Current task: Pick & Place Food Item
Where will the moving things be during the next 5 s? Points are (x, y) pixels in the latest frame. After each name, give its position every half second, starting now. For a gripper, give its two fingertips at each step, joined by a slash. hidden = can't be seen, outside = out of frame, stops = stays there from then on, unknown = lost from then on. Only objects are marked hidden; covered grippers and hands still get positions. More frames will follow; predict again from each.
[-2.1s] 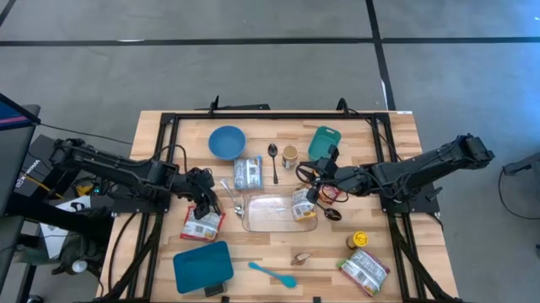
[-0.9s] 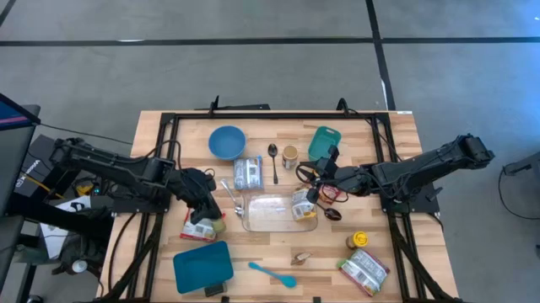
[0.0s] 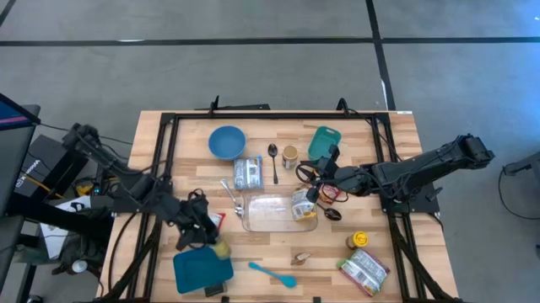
spice jar with black lid: (218, 247) (217, 257) (218, 259) (217, 258) (216, 258) hidden hidden hidden (218, 262) stops
robot's left gripper: (218, 233)/(216, 243) (216, 243)/(211, 255) (216, 244)/(214, 258) (216, 247)/(217, 260) (216, 248)/(217, 261) (218, 249)/(219, 262) (220, 251)/(221, 265) stops

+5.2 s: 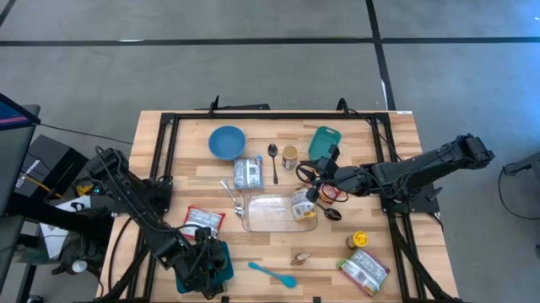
robot's left gripper: (220, 254)/(220, 270) (219, 253)/(219, 268) (219, 246)/(219, 257) (211, 231)/(212, 237) (196, 210)/(197, 213) (183, 197)/(185, 199) (184, 209)/(185, 212) (183, 224)/(184, 227) (183, 223)/(184, 228) (183, 220)/(185, 231) (187, 219)/(189, 230)

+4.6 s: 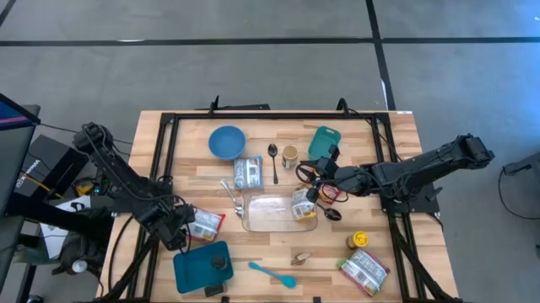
red and white snack packet: (202, 224) (204, 222) (207, 220) (208, 220) (211, 217) (213, 214) (216, 209) (221, 207) (226, 206) (237, 204) (248, 202)
robot's left gripper: (183, 219)/(185, 231) (187, 219)/(189, 229) (189, 222)/(190, 225) (191, 225)/(191, 225) (194, 226)/(194, 226) (200, 224)/(200, 224) (206, 215)/(206, 215) (211, 212)/(211, 212) (212, 212)/(212, 212) (223, 208)/(223, 208) (237, 207)/(237, 207)
robot's right gripper: (298, 167)/(301, 162) (298, 167)/(301, 162) (298, 167)/(301, 162) (298, 167)/(301, 162) (298, 167)/(301, 162) (298, 167)/(301, 162) (298, 167)/(301, 162) (298, 167)/(301, 162) (297, 168)/(299, 164) (294, 178)/(296, 174) (294, 193)/(294, 187)

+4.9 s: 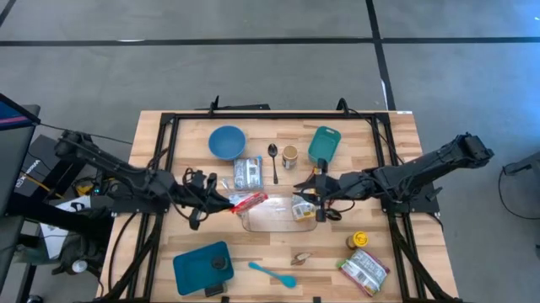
red and white snack packet: (247, 202) (251, 202) (256, 201) (258, 201) (259, 201) (259, 201) (258, 201) (256, 201) (264, 202) (273, 202) (280, 204)
robot's left gripper: (235, 206)/(235, 206) (246, 204)/(246, 204) (248, 203)/(248, 203) (248, 203)/(248, 203) (248, 203)/(248, 203) (249, 204)/(249, 204) (249, 204)/(249, 204) (249, 204)/(249, 204) (250, 202)/(248, 206) (246, 193)/(242, 204) (244, 191)/(240, 201)
robot's right gripper: (294, 192)/(294, 187) (292, 196)/(292, 191) (281, 205)/(281, 191) (276, 205)/(277, 188) (276, 204)/(276, 187) (274, 203)/(275, 189) (275, 199)/(275, 194) (275, 196)/(275, 196) (276, 193)/(276, 193) (287, 192)/(287, 192) (291, 192)/(291, 192)

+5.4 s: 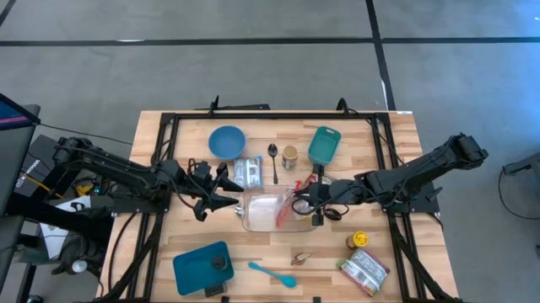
red and white snack packet: (286, 205) (293, 209) (293, 213) (292, 215) (291, 212) (290, 210) stops
robot's right gripper: (293, 194)/(293, 194) (293, 200)/(293, 200) (294, 205)/(294, 205) (296, 209)/(296, 209) (298, 205)/(298, 205) (301, 193)/(301, 193) (300, 190)/(300, 190) (300, 191)/(300, 190) (300, 192)/(300, 188) (304, 192)/(304, 189) (299, 193)/(299, 191)

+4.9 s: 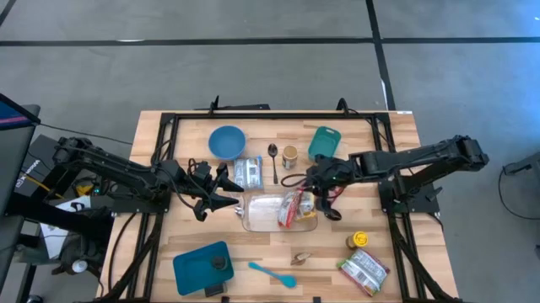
robot's right gripper: (302, 191)/(302, 188) (286, 209)/(286, 209) (283, 216)/(283, 216) (294, 216)/(294, 216) (294, 209)/(294, 209) (300, 215)/(300, 215) (314, 213)/(314, 213) (323, 200)/(323, 200) (332, 182)/(332, 182) (339, 172)/(339, 172) (344, 167)/(344, 167)

